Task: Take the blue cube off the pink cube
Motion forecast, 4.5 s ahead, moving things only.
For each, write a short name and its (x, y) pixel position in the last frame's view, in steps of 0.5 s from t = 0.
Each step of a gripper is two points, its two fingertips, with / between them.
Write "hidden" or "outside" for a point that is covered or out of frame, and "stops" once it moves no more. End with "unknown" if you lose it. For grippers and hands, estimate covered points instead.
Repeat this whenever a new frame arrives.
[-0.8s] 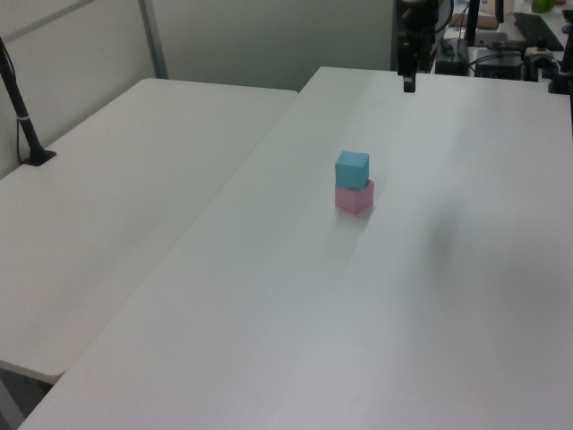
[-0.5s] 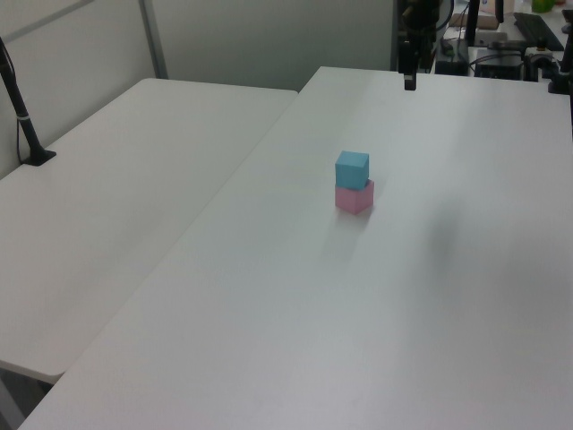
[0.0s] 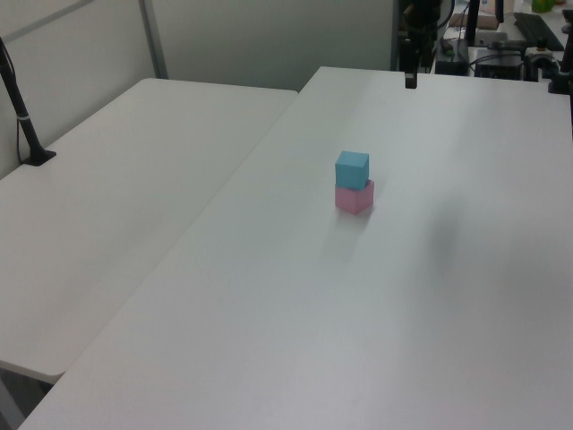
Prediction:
blue cube: (352, 170) (352, 170) (352, 170) (352, 170) (352, 170) (352, 171) (355, 158) (372, 140) (383, 137) (383, 142)
gripper: (427, 70)/(413, 90) (424, 71)/(413, 91) (393, 88)/(383, 107) (368, 138)/(358, 159) (365, 152)/(355, 174) (365, 155)/(355, 177) (356, 158)/(350, 171) (382, 126)/(379, 137) (387, 136)/(383, 150) (386, 106)/(377, 125)

